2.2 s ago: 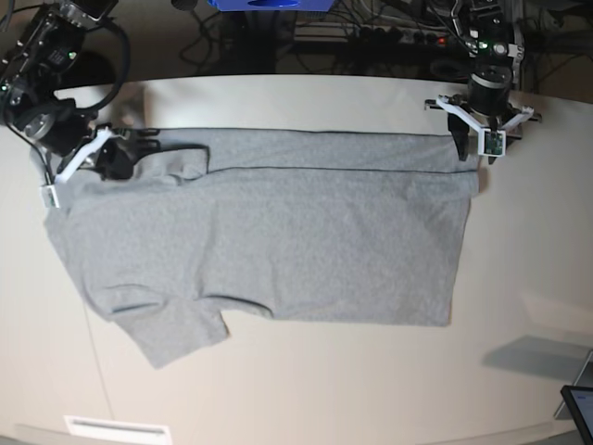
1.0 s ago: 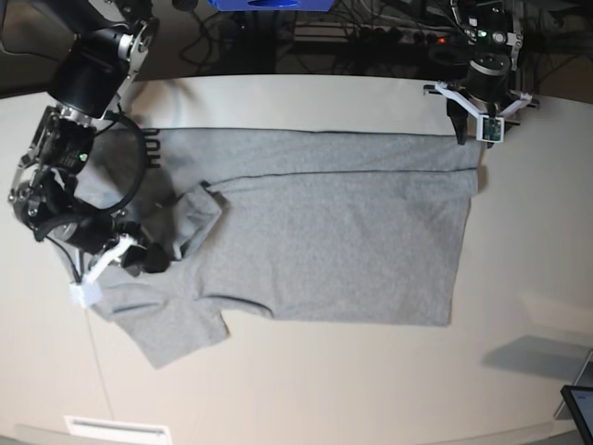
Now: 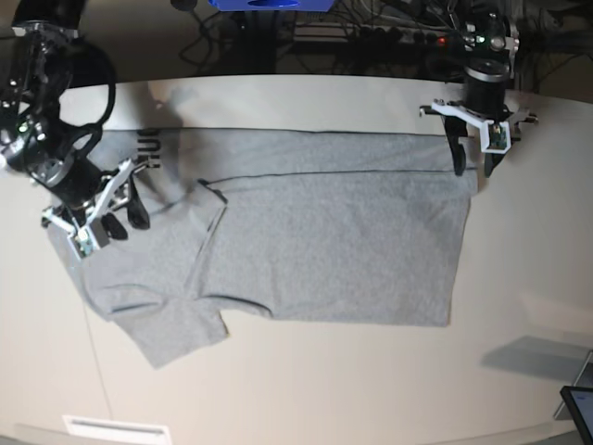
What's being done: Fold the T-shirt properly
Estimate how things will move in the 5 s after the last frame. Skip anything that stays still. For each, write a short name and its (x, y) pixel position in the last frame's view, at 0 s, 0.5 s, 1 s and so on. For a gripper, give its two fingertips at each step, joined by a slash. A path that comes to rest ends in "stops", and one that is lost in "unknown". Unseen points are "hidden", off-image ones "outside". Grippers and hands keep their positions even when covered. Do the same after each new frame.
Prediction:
grey T-shirt: (257, 231) (257, 231) (257, 231) (257, 231) (257, 231) (257, 232) (253, 222) (252, 218) (252, 215) stops
robot's left gripper: (474, 175)/(449, 173) (460, 206)/(436, 203) (450, 185)/(427, 181) (454, 187)/(430, 183) (446, 181)/(422, 178) (446, 174)/(423, 170) (452, 163)/(428, 159) (456, 146)/(433, 141) (459, 141)/(435, 135) (455, 183)/(431, 178) (452, 165)/(429, 162)
robot's right gripper: (144, 217)/(125, 226) (112, 192)/(93, 199) (113, 172)/(83, 182) (120, 170)/(90, 180) (118, 178)/(88, 187) (117, 174)/(87, 183) (113, 155)/(83, 165) (114, 146)/(84, 156) stops

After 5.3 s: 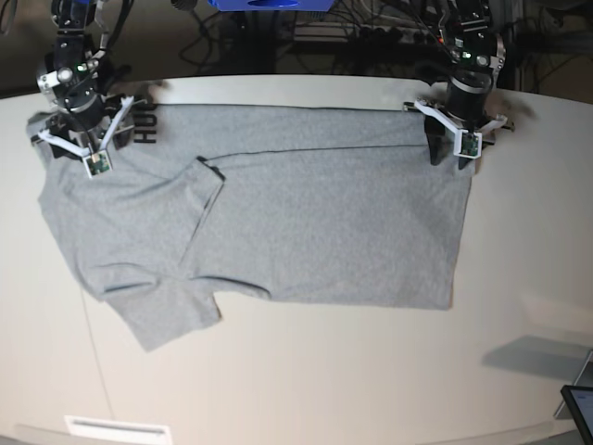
grey T-shirt: (254, 211) (257, 201) stops
robot's left gripper: (453, 155)/(430, 151) (466, 144)/(443, 139) (468, 150)/(444, 145) (477, 168)/(452, 163) (485, 205)/(460, 201) (492, 241)/(466, 239) (500, 229)/(476, 225) (494, 231)/(470, 227) (494, 230)/(470, 225) (490, 231)/(467, 226) (454, 236)/(431, 228)
robot's right gripper: (114, 140)/(84, 150) (115, 134)/(85, 144) (111, 143)/(81, 154) (95, 169)/(63, 178) (70, 212)/(38, 221) (77, 208)/(46, 218) (80, 227)/(50, 238) (61, 213)/(32, 222) (59, 217)/(31, 222) (64, 218)/(36, 223) (71, 216)/(43, 220)

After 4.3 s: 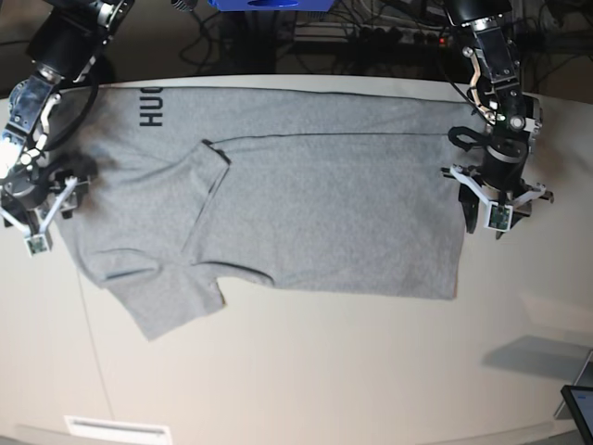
robot's left gripper: (493, 230)/(469, 225) (463, 235)/(439, 228) (455, 237)/(431, 229) (456, 240)/(432, 232) (456, 239)/(432, 232) (439, 237)/(415, 229) (442, 240)/(419, 231) (444, 247)/(420, 238) stops
robot's right gripper: (65, 216)/(37, 221) (71, 216)/(43, 221) (71, 216)/(43, 220) (76, 209)/(48, 213) (79, 227)/(52, 227) (69, 215)/(43, 214) stops

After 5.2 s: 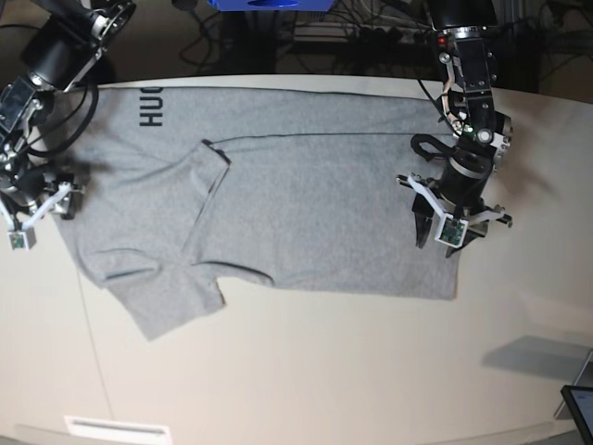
robot's left gripper: (443, 248)/(420, 239) (443, 248)/(420, 239) (443, 248)/(419, 239) (439, 247)/(415, 238) (437, 242)/(413, 233) (434, 226)/(411, 218) (436, 233)/(412, 224) (435, 228)/(412, 220) stops
robot's right gripper: (69, 215)/(43, 213) (69, 215)/(43, 213) (69, 215)/(44, 213) (70, 214)/(44, 213) (62, 215)/(33, 214) (71, 243)/(42, 238) (73, 242)/(44, 238) (68, 243)/(40, 238) (79, 241)/(51, 232) (76, 241)/(48, 232) (79, 236)/(51, 227)

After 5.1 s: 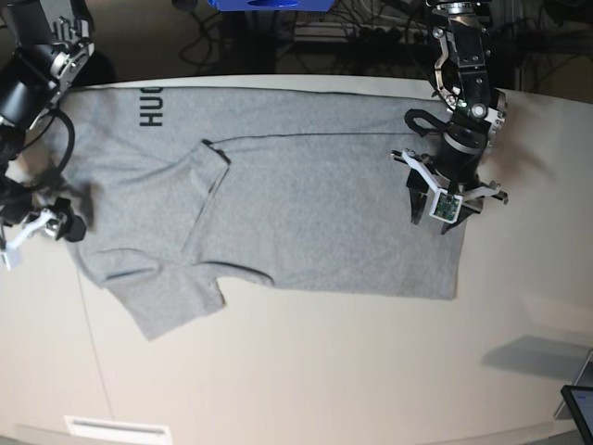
robot's left gripper: (439, 225)/(415, 216) (439, 226)/(415, 217) (438, 226)/(414, 217) (439, 226)/(415, 217) (438, 224)/(414, 215) (439, 224)/(415, 215) (438, 223)/(414, 214) (450, 226)/(425, 219) (506, 250)/(476, 254) (491, 260)/(455, 264) (482, 276)/(450, 286)
robot's right gripper: (79, 236)/(51, 227) (81, 236)/(53, 227) (81, 237)/(54, 228) (82, 237)/(54, 227) (82, 237)/(54, 227) (88, 243)/(62, 233) (112, 248)/(87, 240) (101, 234)/(100, 234) stops

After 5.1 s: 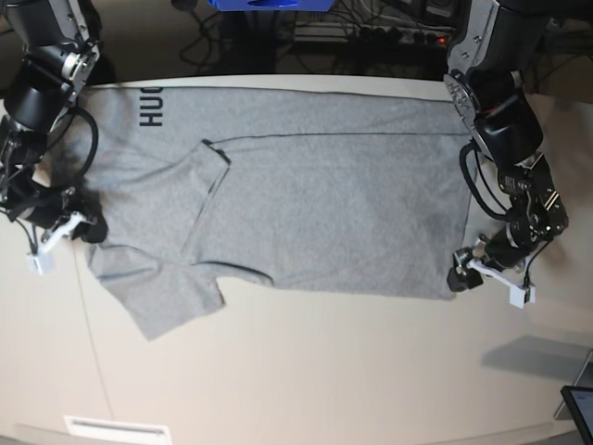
grey T-shirt: (258, 197) (258, 197) (258, 197) (258, 197) (257, 196) (256, 192) (255, 189) (251, 182) (244, 170) (240, 158) (236, 150)
robot's left gripper: (478, 274)/(447, 285) (461, 281)/(431, 292) (439, 278)/(411, 289) (427, 275)/(421, 277) (425, 276)/(423, 276) (436, 259)/(434, 259) (445, 265)/(443, 265) (442, 242)/(440, 241) (448, 227)/(446, 226) (450, 208)/(449, 207) (452, 180)/(450, 178)
robot's right gripper: (101, 233)/(100, 233) (101, 233)/(100, 233) (101, 233)/(100, 233) (101, 233)/(100, 233) (101, 240)/(100, 240) (96, 250)/(95, 250) (80, 247)/(79, 248) (77, 231)/(76, 231) (55, 218)/(53, 218) (50, 183)/(49, 183) (55, 163)/(54, 164)

